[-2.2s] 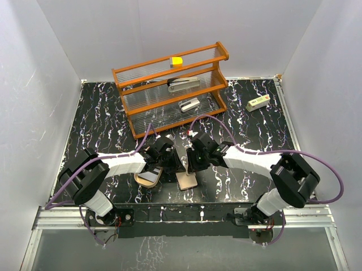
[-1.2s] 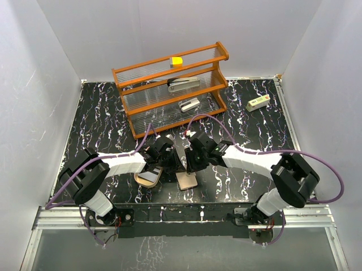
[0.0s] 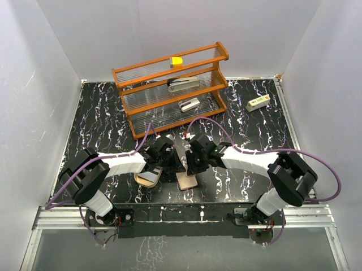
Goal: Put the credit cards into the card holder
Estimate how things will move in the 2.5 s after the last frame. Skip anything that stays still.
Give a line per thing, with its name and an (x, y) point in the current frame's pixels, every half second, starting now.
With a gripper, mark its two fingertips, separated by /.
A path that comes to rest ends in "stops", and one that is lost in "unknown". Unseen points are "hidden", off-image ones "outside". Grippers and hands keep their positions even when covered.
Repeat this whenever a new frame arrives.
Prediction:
robot's left gripper: (183, 170)/(185, 170) (183, 170)/(185, 170) (183, 170)/(185, 170) (178, 169)/(182, 168) (159, 146)/(177, 141) (137, 138)/(156, 138)
robot's right gripper: (187, 174)/(190, 173) (187, 175)/(189, 174) (187, 175)/(189, 174) (186, 174)/(188, 173) (181, 154)/(199, 149) (199, 135)/(220, 132)

